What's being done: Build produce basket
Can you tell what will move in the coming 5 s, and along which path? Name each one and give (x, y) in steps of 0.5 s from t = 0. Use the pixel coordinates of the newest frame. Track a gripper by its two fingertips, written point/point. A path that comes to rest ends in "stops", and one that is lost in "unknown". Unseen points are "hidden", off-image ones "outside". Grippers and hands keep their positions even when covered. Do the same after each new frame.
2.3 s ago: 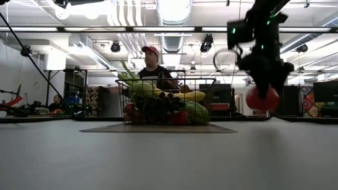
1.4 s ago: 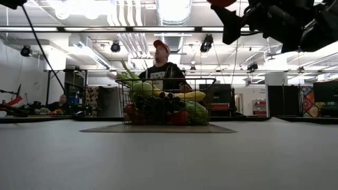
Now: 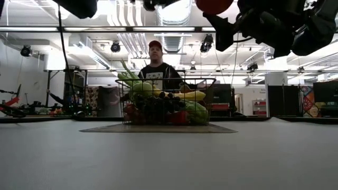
red round fruit: (214, 0) (216, 0) (216, 3) (197, 14) (175, 54) (168, 82) (170, 88) (167, 87) (169, 87) (170, 87) (171, 89)
robot's left gripper: outside outside outside (187, 7)/outside (161, 50)/(172, 49) (160, 74)/(169, 73) (161, 81)/(171, 81) (159, 80)/(169, 81) (159, 79)/(170, 80) (159, 78)/(172, 79) (155, 64)/(167, 65)
robot's right gripper: outside/(206, 13) outside/(206, 12) outside/(203, 21) (213, 13)/(200, 37) (211, 47)/(212, 64) (214, 50)/(216, 65) (213, 52)/(216, 68) (213, 52)/(216, 68) (213, 52)/(216, 68) (214, 53)/(217, 69) (214, 55)/(218, 70)

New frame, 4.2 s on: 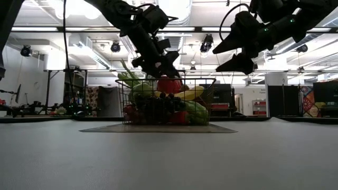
robot's left gripper: (160, 78)/(171, 79) (159, 78)/(172, 79) (150, 46)/(161, 41) (136, 26)/(135, 9) (109, 34)/(103, 22) (95, 49)/(93, 44) (88, 45)/(87, 42) (86, 51)/(85, 49) (87, 57)/(86, 56) (88, 64)/(86, 63) (87, 70)/(86, 69)
robot's right gripper: (213, 52)/(216, 68) (214, 53)/(217, 69) (215, 55)/(218, 70) (215, 34)/(210, 48) (221, 23)/(213, 31) (252, 15)/(240, 27) (269, 6)/(258, 19) (268, 19)/(259, 29) (265, 34)/(256, 40) stops

